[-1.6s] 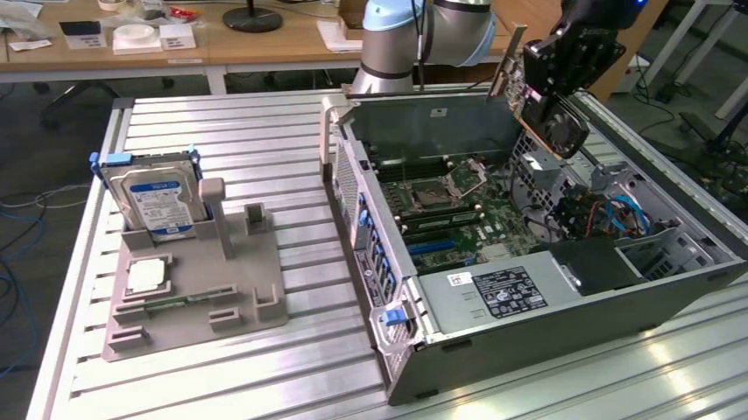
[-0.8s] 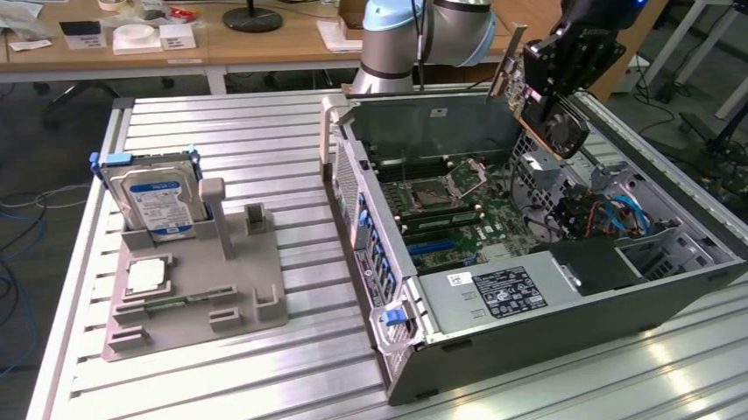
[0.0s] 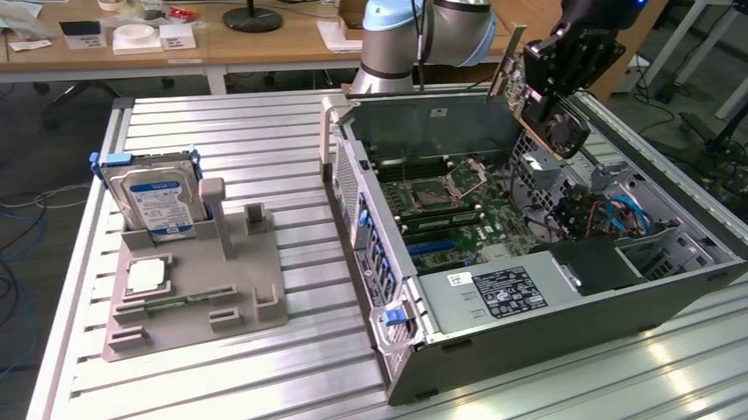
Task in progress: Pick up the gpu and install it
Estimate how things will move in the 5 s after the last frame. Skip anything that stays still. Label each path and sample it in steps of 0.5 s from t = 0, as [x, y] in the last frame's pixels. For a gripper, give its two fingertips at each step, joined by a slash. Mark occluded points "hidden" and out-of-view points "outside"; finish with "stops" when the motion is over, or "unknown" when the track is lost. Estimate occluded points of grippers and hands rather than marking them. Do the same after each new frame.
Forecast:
graphics card: [542, 108] [540, 108] [538, 109] [537, 109] [535, 110] [534, 111] [532, 113] [530, 115] [529, 118] stops
gripper: [546, 118]/[535, 120] [545, 118]/[535, 121] [544, 119]/[535, 122] [543, 120]/[534, 124] [541, 120]/[534, 125] [540, 121]/[534, 126] [539, 123]/[534, 128] [537, 125]/[534, 131] [536, 127]/[533, 134] [534, 129]/[533, 137] [532, 132]/[532, 139]

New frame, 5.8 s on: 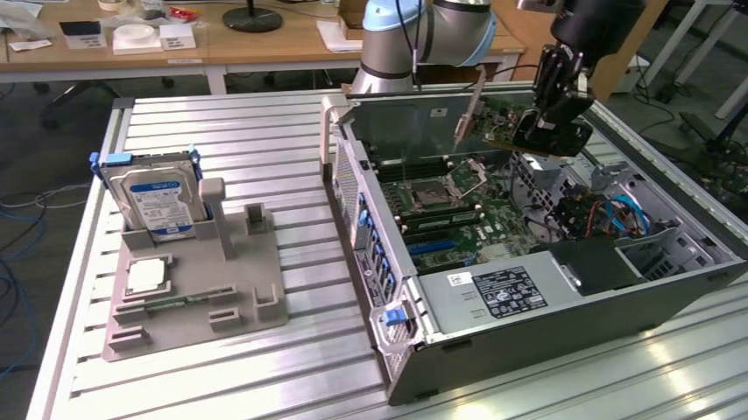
graphics card: [524, 126] [523, 127] [523, 129] [523, 130] [521, 132] [520, 135] [516, 139] [512, 142] [507, 146] [501, 150] [496, 155]
gripper: [531, 134]/[533, 142] [531, 134]/[533, 142] [530, 134]/[533, 143] [529, 137]/[532, 145] [527, 140]/[531, 149] [525, 144]/[530, 153] [520, 149]/[525, 158] [518, 153]/[523, 162] [511, 157]/[516, 166] [505, 160]/[510, 169] [499, 164]/[505, 173]

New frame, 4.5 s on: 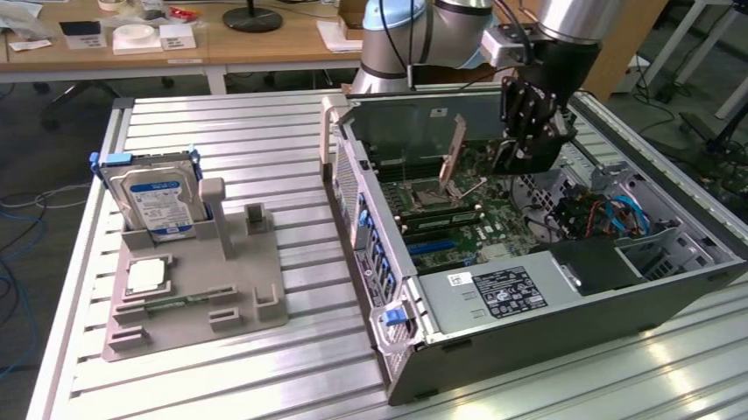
graphics card: [501, 150] [496, 155] [492, 160] [488, 165] [480, 170] [472, 176] [465, 181] [465, 183] [463, 185] [459, 189] [457, 192]
gripper: [505, 160]/[510, 169] [499, 164]/[505, 173] [499, 169]/[505, 178] [491, 174]/[497, 183] [481, 179]/[487, 188] [480, 184]/[484, 193] [471, 187]/[476, 197] [470, 188]/[475, 197] [471, 190]/[476, 199] [467, 193]/[472, 202] [465, 198]/[470, 207]

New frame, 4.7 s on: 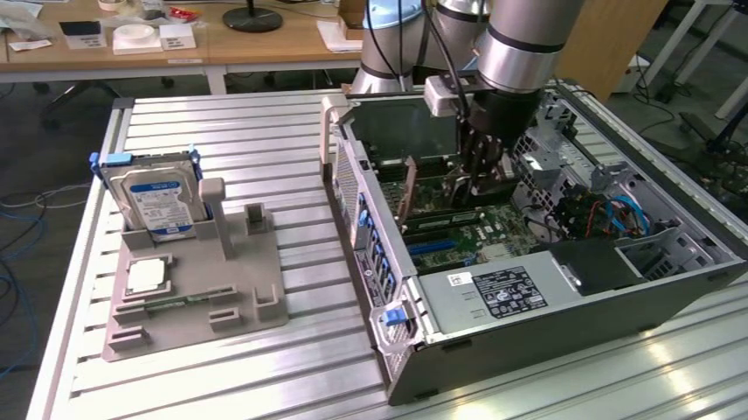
graphics card: [457, 190] [456, 193] [456, 195] [455, 198] [454, 201] [451, 204] [449, 208] [446, 211] [444, 215] [441, 218] [440, 220]
gripper: [464, 194]/[469, 204] [466, 200]/[471, 209] [465, 201]/[469, 211] [462, 203]/[467, 213] [459, 206]/[464, 216] [458, 211]/[463, 221] [453, 214]/[457, 224] [451, 219]/[456, 228] [449, 222]/[453, 232] [446, 224]/[451, 234] [444, 227]/[448, 237]

